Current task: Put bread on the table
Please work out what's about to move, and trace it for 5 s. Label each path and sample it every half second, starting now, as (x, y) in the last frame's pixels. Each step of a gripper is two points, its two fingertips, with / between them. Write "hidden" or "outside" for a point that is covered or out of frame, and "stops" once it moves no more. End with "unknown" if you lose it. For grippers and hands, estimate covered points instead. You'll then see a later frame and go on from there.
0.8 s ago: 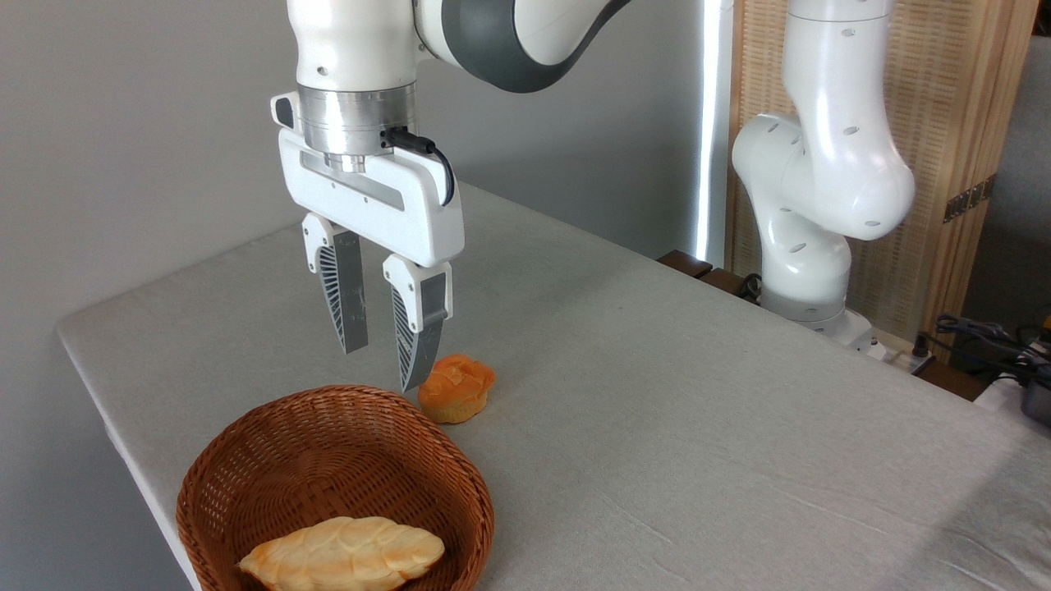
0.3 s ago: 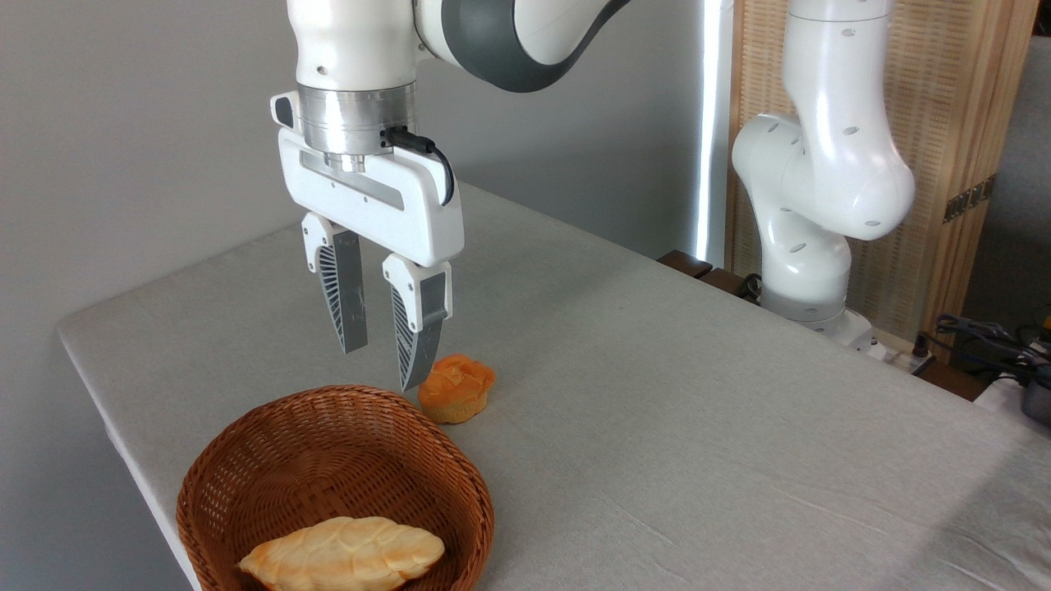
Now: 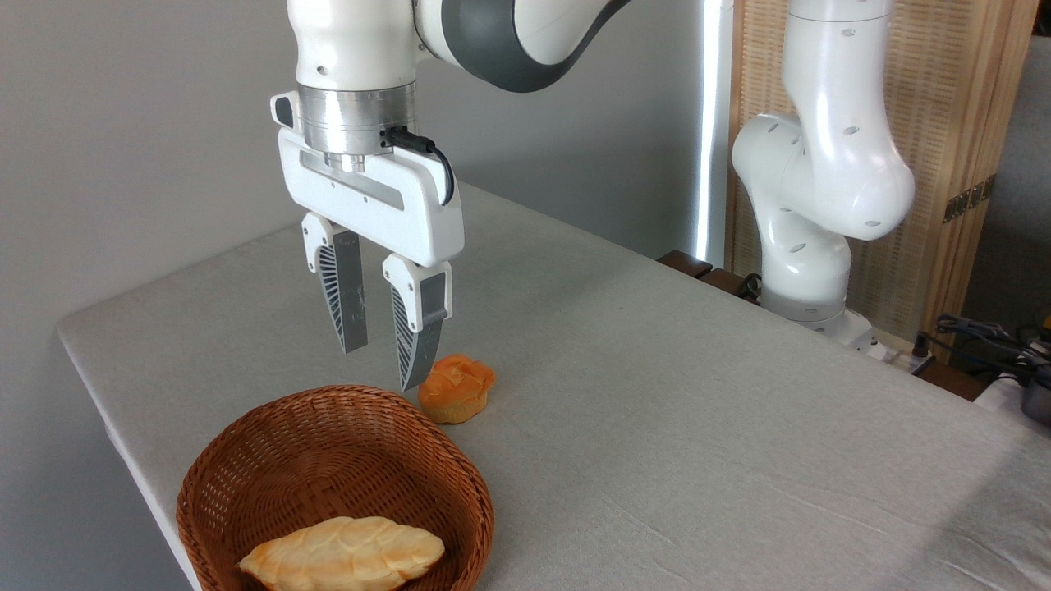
robot gripper: (356, 350)/(412, 389) (355, 349)/(411, 388) (354, 349)/(410, 388) (353, 350)/(409, 389) (353, 350)/(409, 389) (331, 362)/(389, 404) (337, 434)/(380, 487) (353, 503)/(371, 562) (354, 534)/(360, 588) (353, 537)/(357, 589) (351, 541)/(354, 582)

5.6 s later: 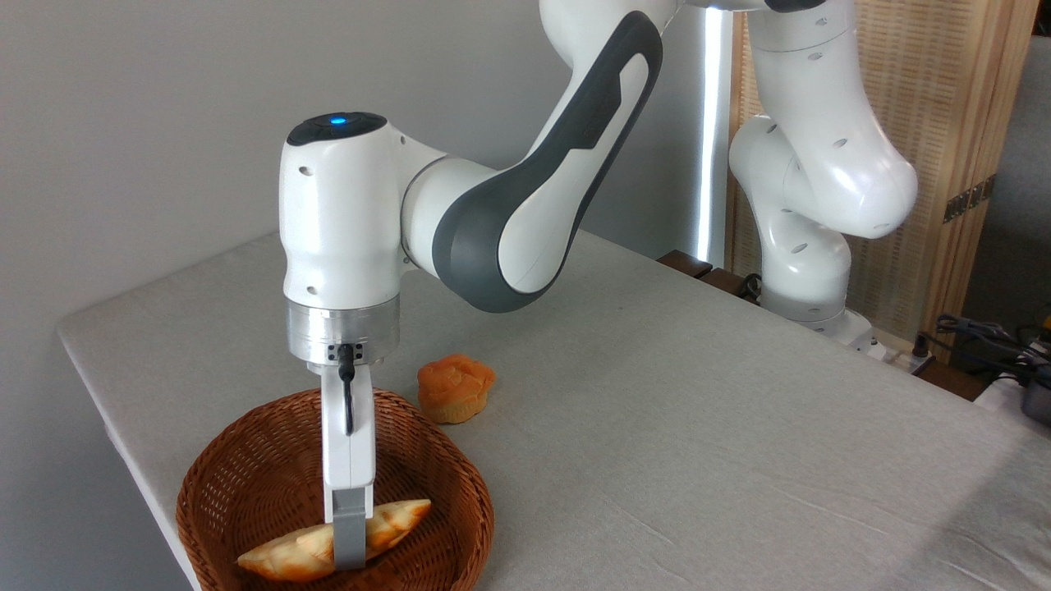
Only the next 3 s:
long golden bread loaf: (333, 543) (345, 446) (420, 364) (516, 353) (516, 386) (505, 390) (525, 418)
robot gripper: (348, 547)/(350, 568) (360, 445)/(365, 467) (430, 361)/(443, 381) (524, 345)/(542, 363) (521, 376)/(539, 396) (498, 370)/(528, 403) (474, 349)/(511, 394)

